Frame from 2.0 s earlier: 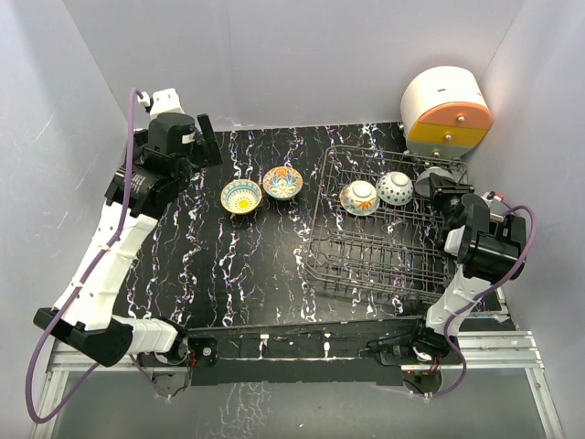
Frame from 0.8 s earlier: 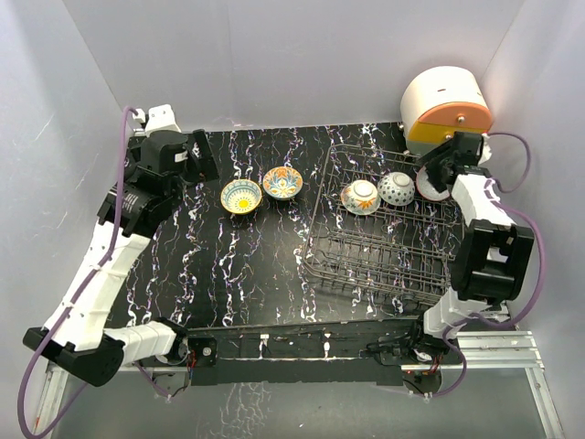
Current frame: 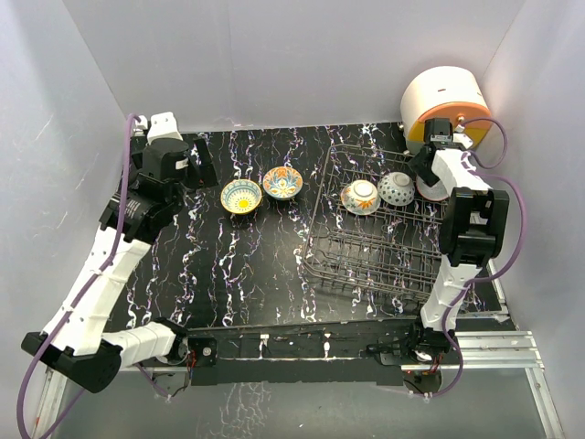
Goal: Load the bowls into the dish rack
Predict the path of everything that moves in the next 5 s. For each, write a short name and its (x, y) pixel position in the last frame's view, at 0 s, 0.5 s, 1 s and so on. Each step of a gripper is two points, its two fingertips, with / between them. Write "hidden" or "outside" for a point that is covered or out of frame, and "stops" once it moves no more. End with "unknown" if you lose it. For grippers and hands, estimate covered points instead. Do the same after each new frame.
robot's left gripper: (168, 175)/(208, 166) (171, 176)/(210, 168) (171, 176)/(210, 168) (181, 174)/(220, 171) (188, 186)/(226, 184) stops
robot's right gripper: (418, 172)/(427, 182) (422, 174)/(432, 183) (419, 171)/(430, 180) (428, 159)/(444, 173) (443, 167)/(453, 183) (434, 168)/(447, 181) (419, 162)/(433, 172) (411, 168)/(425, 175) (417, 162)/(430, 169) (421, 173)/(433, 179) (428, 177)/(432, 179)

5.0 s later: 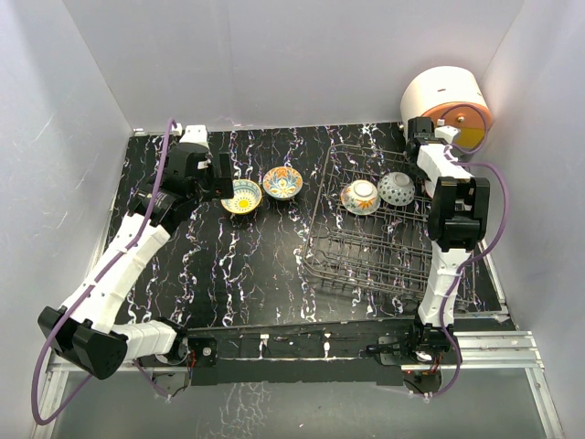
grey bowl with red rim: (440, 185) (441, 197) (437, 181) (431, 182) (427, 183) (429, 185) (432, 190) (435, 198) (438, 202) (442, 192) (443, 192)
robot's right gripper: (428, 178)/(432, 179) (431, 190)/(433, 191) (427, 165)/(429, 167) (419, 180)/(419, 181) (431, 169)/(431, 170) (428, 176)/(429, 178) (432, 186)/(432, 188) (435, 200)/(436, 201) (436, 196)/(436, 197) (443, 184)/(443, 186) (445, 182)/(445, 183)

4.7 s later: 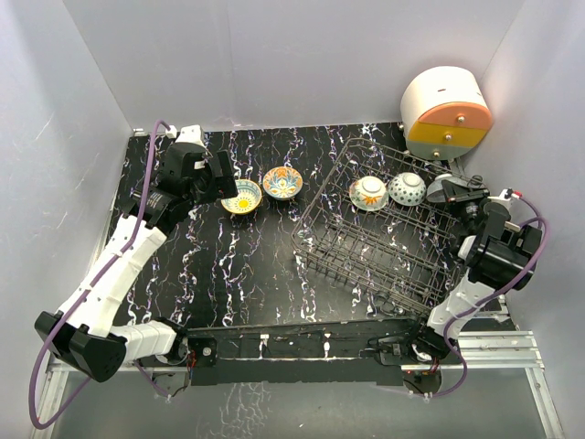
grey bowl with red rim: (443, 189) (442, 195) (443, 202) (444, 214) (445, 219) (445, 219) (444, 219) (441, 215) (438, 207) (440, 211) (442, 213)
robot's left gripper: (198, 189)/(234, 183) (198, 189)/(234, 184) (198, 192)/(234, 186) (197, 192)/(233, 186) (196, 192)/(232, 187) (202, 191)/(238, 189) (204, 193)/(239, 191) (207, 189)/(243, 186) stops
robot's right gripper: (446, 181)/(446, 182) (441, 189)/(442, 191) (433, 207)/(434, 212) (434, 216)/(437, 233) (437, 206)/(441, 234) (437, 201)/(443, 230) (435, 207)/(438, 236) (434, 199)/(434, 225) (426, 193)/(431, 218) (421, 192)/(434, 216) (428, 175)/(448, 198)

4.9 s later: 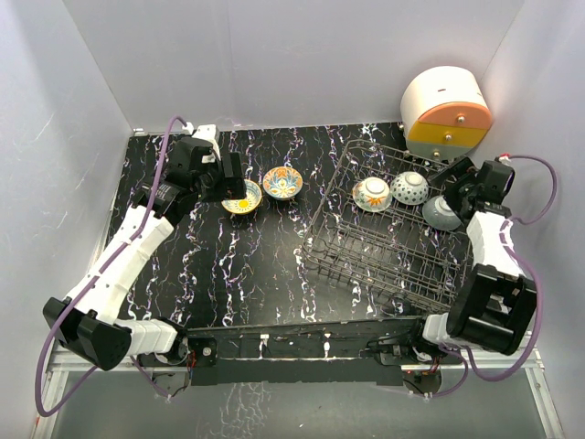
orange and blue patterned bowl: (282, 183) (282, 183) (282, 183) (282, 183) (281, 181) (281, 168) (311, 163) (359, 182) (408, 230) (423, 254) (426, 268)
robot's left gripper: (210, 189)/(245, 187) (233, 197)/(266, 202) (279, 184)/(304, 198) (283, 186)/(302, 196) (291, 190)/(296, 192) (295, 180)/(297, 180) (313, 111)/(315, 110) (367, 171)/(368, 170) (415, 225)/(416, 223) (438, 240)/(439, 238) (434, 255)/(435, 253)
robot's right gripper: (430, 178)/(449, 202) (394, 184)/(421, 202) (392, 182)/(420, 199) (399, 168)/(429, 185) (402, 163)/(432, 180) (405, 160)/(437, 177) (407, 152)/(438, 172) (415, 113)/(445, 134) (394, 104)/(420, 118) (401, 112)/(433, 119) (410, 123)/(446, 131)

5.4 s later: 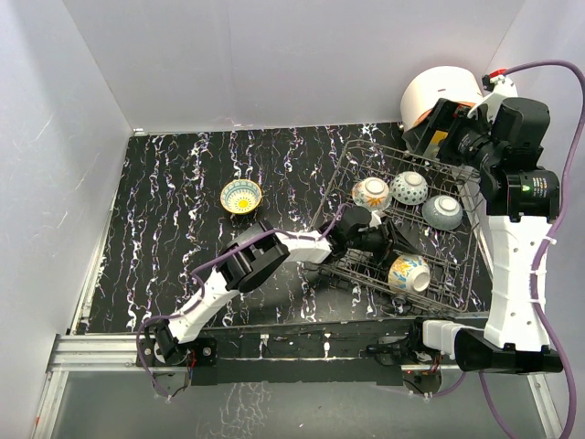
orange and blue patterned bowl: (409, 273) (397, 271) (392, 269) stops
yellow bowl with teal pattern: (241, 197) (241, 197) (241, 197) (241, 197) (241, 197) (240, 198) (233, 200) (260, 186) (330, 188) (361, 215) (367, 237)
robot's left gripper: (413, 266)/(420, 255) (393, 264)/(408, 249) (366, 243)/(391, 235) (293, 204)/(320, 204) (243, 190)/(267, 193) (246, 201)/(259, 203) (248, 205)/(250, 205) (277, 166)/(279, 165) (340, 161)/(341, 159) (376, 204)/(377, 203) (376, 224)/(377, 223)
robot's right gripper: (406, 133)/(441, 141) (406, 136)/(441, 143) (403, 140)/(438, 147) (400, 148)/(434, 156) (387, 151)/(420, 158) (387, 151)/(421, 158) (387, 150)/(421, 158) (388, 151)/(422, 160) (390, 149)/(424, 160) (397, 148)/(431, 160) (398, 151)/(433, 162)

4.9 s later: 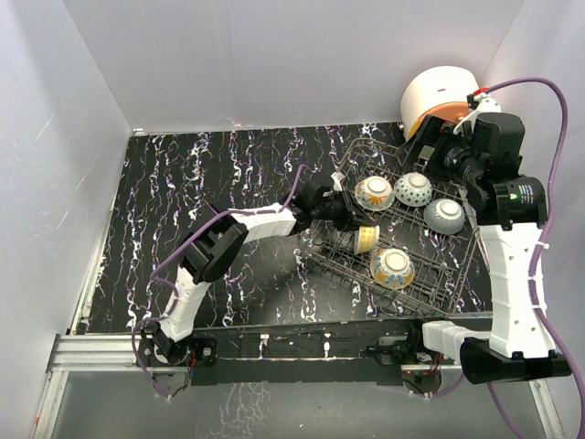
grey bowl with red rim: (444, 217) (443, 215) (442, 213) (437, 207) stops
yellow bowl with teal pattern: (367, 237) (367, 236) (361, 235) (366, 237) (386, 239) stops
white bowl with dark dots: (413, 189) (411, 188) (410, 188) (403, 186) stops
robot's left gripper: (374, 226)/(376, 225) (373, 226)/(374, 225) (355, 230)/(361, 223) (340, 231)/(351, 221) (331, 215)/(345, 208) (380, 212)/(395, 220) (362, 247)/(376, 262) (372, 224)/(386, 242) (379, 225)/(391, 245) (388, 232)/(395, 253) (384, 242)/(388, 254)
robot's right gripper: (398, 151)/(433, 162) (398, 153)/(433, 163) (394, 157)/(429, 167) (393, 158)/(428, 168) (393, 160)/(427, 170) (393, 162)/(427, 172) (401, 154)/(436, 167) (405, 132)/(441, 147) (407, 98)/(444, 112) (399, 106)/(434, 118) (397, 111)/(432, 123)

